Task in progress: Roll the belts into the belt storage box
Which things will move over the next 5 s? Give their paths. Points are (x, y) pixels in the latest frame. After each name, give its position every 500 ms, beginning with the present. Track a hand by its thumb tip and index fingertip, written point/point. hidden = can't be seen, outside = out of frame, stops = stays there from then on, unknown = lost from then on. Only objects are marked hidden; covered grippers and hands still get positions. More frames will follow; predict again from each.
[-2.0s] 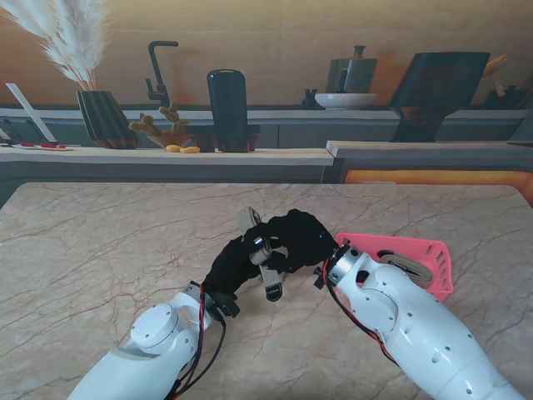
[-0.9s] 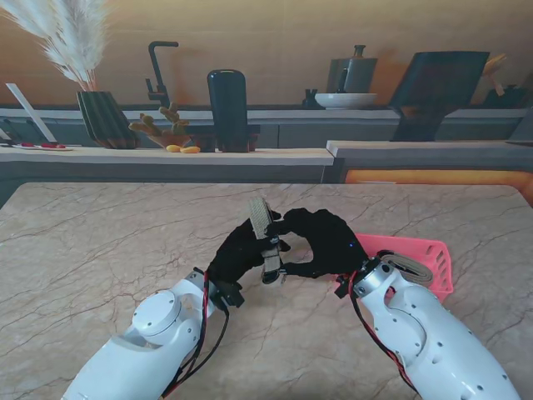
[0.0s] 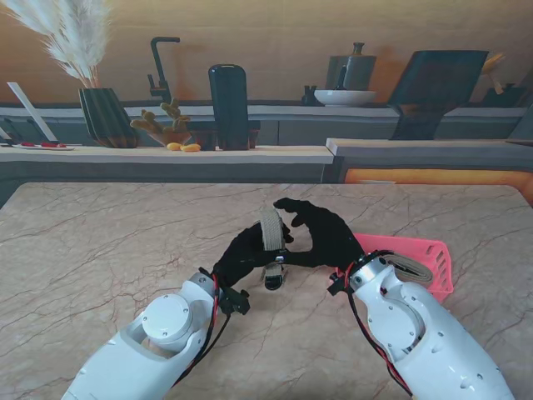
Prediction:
rolled beige woven belt: (272, 244) (276, 252) (277, 252) (280, 250) (282, 248) (277, 250) (273, 251) (273, 249) (285, 241) (314, 223) (345, 239)
left hand: (282, 259)/(287, 229) (289, 263)/(289, 233) (291, 261)/(291, 232) (293, 260)/(293, 231) (294, 258)/(296, 230) (291, 259)/(293, 234) (285, 262)/(289, 239) (283, 260)/(289, 238) (285, 253)/(292, 231) (283, 244)/(289, 222) (271, 239)/(277, 218)
right hand: (281, 258)/(274, 204) (272, 254)/(269, 218) (272, 252)/(272, 217) (275, 252)/(277, 217) (280, 251)/(281, 215) (275, 251)/(279, 215) (266, 253)/(266, 219) (265, 251)/(264, 222) (275, 244)/(279, 216) (303, 231)/(313, 193) (333, 248)/(342, 212)

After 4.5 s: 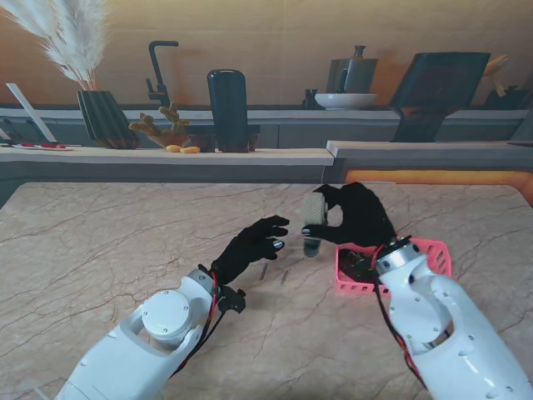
rolled beige woven belt: (314, 223) (347, 240) (381, 258) (386, 264) stops
left hand: (283, 244)/(289, 222) (271, 238)/(277, 217) (258, 232)/(264, 213) (256, 232)/(262, 214) (256, 231)/(262, 215) (255, 230)/(262, 215) (255, 229)/(261, 215) (254, 228)/(259, 214) (245, 234)/(250, 216) (235, 241)/(239, 218) (229, 240)/(233, 217)
right hand: (303, 231)/(313, 193) (335, 249)/(344, 214) (366, 267)/(375, 234) (374, 277)/(380, 243) (374, 279)/(380, 246) (372, 277)/(381, 246) (370, 275)/(381, 245) (368, 269)/(380, 238) (336, 267)/(345, 233) (300, 266)/(304, 229) (297, 267)/(301, 231)

